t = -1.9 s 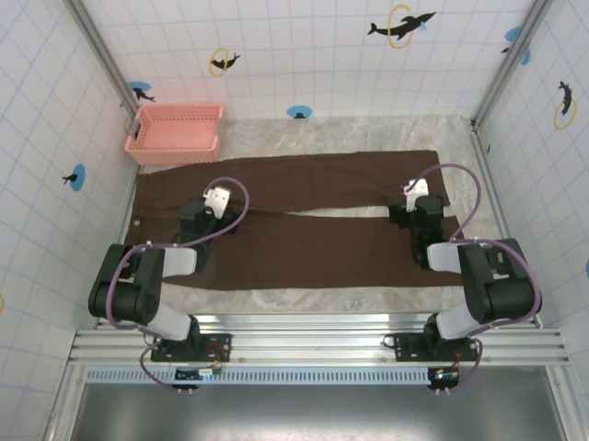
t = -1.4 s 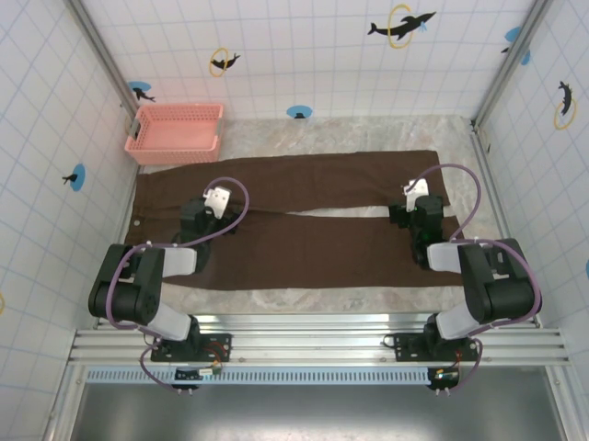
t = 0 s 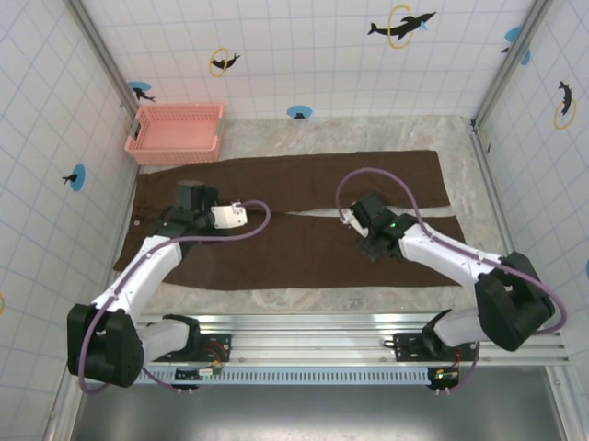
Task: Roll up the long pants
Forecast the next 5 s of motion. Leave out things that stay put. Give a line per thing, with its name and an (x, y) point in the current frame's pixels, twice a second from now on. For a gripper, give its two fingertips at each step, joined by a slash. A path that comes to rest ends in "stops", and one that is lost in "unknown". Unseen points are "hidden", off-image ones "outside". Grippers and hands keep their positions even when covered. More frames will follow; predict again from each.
brown long pants: (287, 223) (287, 223) (287, 223) (287, 223) (287, 223) (287, 217) (283, 213) (283, 209) (283, 209) (284, 208) (291, 199)
robot's left gripper: (216, 194)/(223, 226) (218, 195)/(222, 227) (202, 180)/(214, 211) (198, 168)/(213, 198) (195, 165)/(212, 196) (195, 167)/(212, 196) (194, 176)/(212, 204) (196, 216)/(209, 248) (200, 225)/(211, 254) (211, 244)/(211, 244) (203, 194)/(203, 194)
robot's right gripper: (367, 243)/(386, 220) (351, 261)/(361, 233) (357, 282)/(364, 259) (348, 287)/(353, 273) (350, 285)/(352, 275) (349, 255)/(350, 254) (323, 194)/(324, 193) (331, 190)/(332, 189) (330, 189)/(331, 188) (333, 185)/(334, 185) (341, 181)/(342, 180)

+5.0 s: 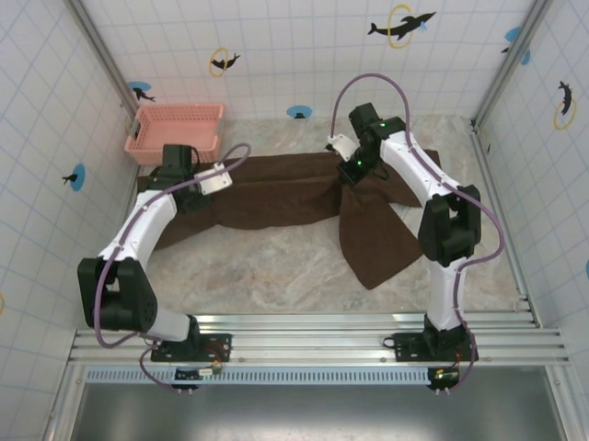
brown long pants: (291, 199) (298, 191) (300, 190) (300, 192) (300, 192) (300, 192) (298, 191) (293, 188) (287, 185) stops
robot's left gripper: (203, 190)/(203, 190) (211, 155)/(211, 155) (215, 146)/(215, 147) (201, 126)/(217, 148) (189, 131)/(209, 152) (186, 134)/(206, 154) (183, 135)/(204, 156) (182, 137)/(203, 158) (184, 142)/(205, 162) (183, 152)/(203, 172) (175, 154)/(198, 173)
robot's right gripper: (341, 181)/(342, 180) (339, 154)/(340, 153) (336, 163)/(340, 162) (345, 155)/(361, 147) (311, 245)/(323, 232) (316, 252)/(325, 243) (322, 252)/(328, 247) (359, 228)/(360, 227) (400, 154)/(402, 153) (431, 144)/(433, 144) (427, 148)/(445, 144)

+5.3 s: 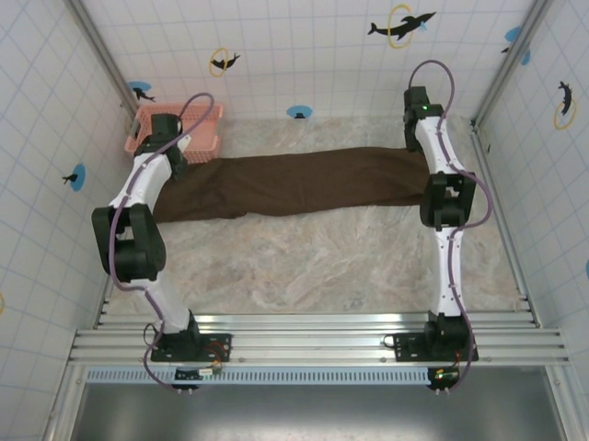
brown long pants: (286, 184) (286, 184) (286, 184) (286, 184) (286, 183) (284, 182) (283, 181) (282, 184) (282, 184) (283, 188) (288, 201)
robot's left gripper: (151, 157)/(172, 169) (148, 178)/(168, 185) (138, 183)/(159, 188) (155, 188)/(158, 188) (156, 188)/(156, 188) (145, 166)/(145, 166) (134, 155)/(150, 156) (147, 163)/(178, 164) (167, 180)/(197, 182) (171, 201)/(200, 199) (175, 231)/(205, 226)
robot's right gripper: (420, 145)/(438, 141) (395, 150)/(413, 145) (388, 154)/(405, 149) (379, 155)/(396, 149) (377, 155)/(394, 149) (375, 157)/(391, 150) (374, 164)/(391, 158) (362, 161)/(391, 152) (358, 193)/(386, 185) (363, 198)/(391, 193) (373, 219)/(402, 213)

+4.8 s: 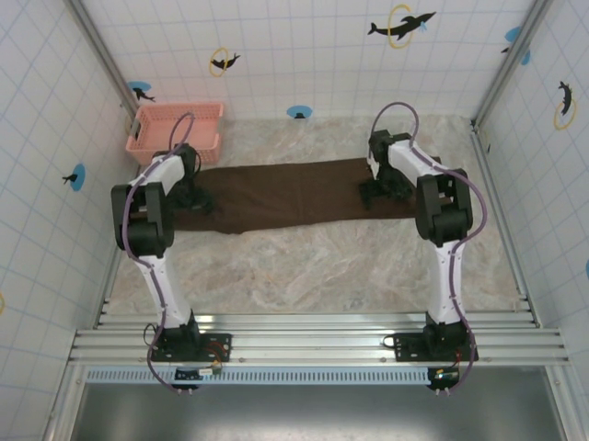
brown long pants: (286, 195) (292, 211) (292, 211) (292, 211) (292, 211) (292, 211) (292, 210) (290, 208) (287, 207) (292, 205) (319, 203)
robot's left gripper: (176, 219)/(205, 214) (170, 238)/(201, 234) (216, 187)/(246, 193) (236, 191)/(265, 200) (238, 185)/(266, 194) (238, 184)/(267, 193) (238, 187)/(267, 195) (276, 196)/(304, 198) (298, 204)/(326, 201) (309, 207)/(335, 201) (361, 211)/(386, 199)
robot's right gripper: (368, 208)/(397, 202) (381, 233)/(412, 227) (427, 237)/(455, 259) (443, 256)/(453, 290) (454, 231)/(463, 262) (449, 225)/(458, 251) (453, 226)/(456, 236) (454, 210)/(455, 213) (449, 181)/(450, 184) (448, 153)/(449, 156) (462, 126)/(463, 129)

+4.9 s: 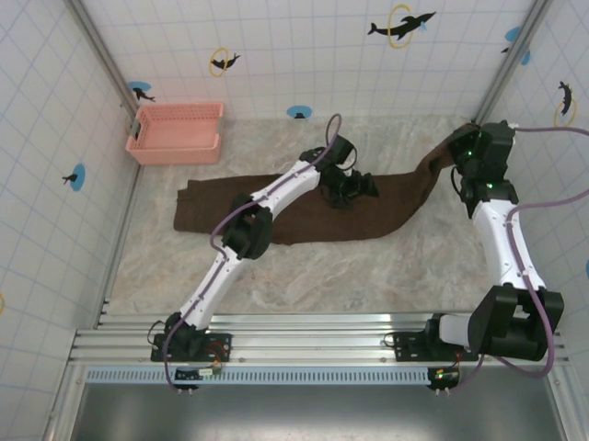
brown long pants: (317, 203) (329, 205) (313, 205) (303, 202) (290, 203) (281, 207) (279, 209) (280, 209) (280, 209) (282, 209) (296, 208)
robot's left gripper: (352, 207)/(376, 197) (377, 201)/(397, 183) (229, 155)/(249, 133) (198, 213)/(223, 197) (190, 213)/(210, 194) (196, 209)/(214, 188) (190, 206)/(207, 184) (183, 198)/(203, 178) (217, 216)/(241, 202) (237, 214)/(263, 205) (250, 205)/(277, 198)
robot's right gripper: (457, 131)/(458, 135) (460, 122)/(462, 126) (414, 124)/(417, 127) (333, 117)/(336, 119) (261, 125)/(264, 126) (228, 171)/(232, 171) (207, 202)/(226, 205) (269, 160)/(288, 166) (345, 196)/(367, 196) (347, 210)/(364, 212) (360, 215)/(362, 216)

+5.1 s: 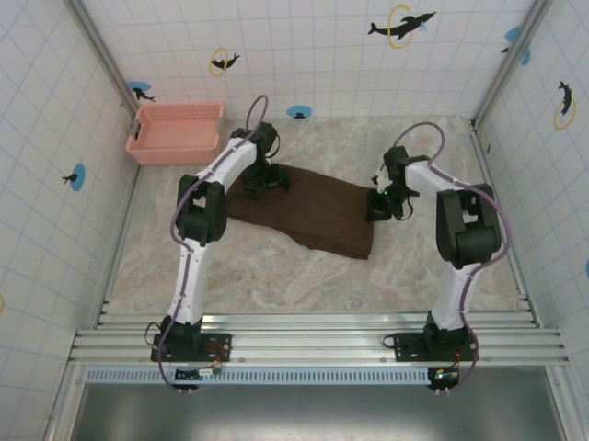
brown long pants: (302, 208) (327, 202) (332, 204) (325, 211) (324, 211) (322, 210) (317, 206) (309, 201) (303, 198) stops
robot's left gripper: (259, 199)/(286, 192) (311, 174)/(331, 158) (322, 167)/(339, 149) (238, 151)/(268, 155) (263, 199)/(282, 226) (252, 200)/(276, 223) (250, 207)/(275, 230) (260, 218)/(281, 245) (283, 221)/(298, 251) (274, 220)/(282, 250) (276, 205)/(289, 235)
robot's right gripper: (366, 219)/(367, 220) (356, 257)/(357, 257) (321, 251)/(341, 253) (347, 238)/(367, 232) (357, 273)/(364, 251) (346, 278)/(350, 258) (335, 265)/(336, 262) (315, 248)/(316, 247) (304, 239)/(305, 238) stops

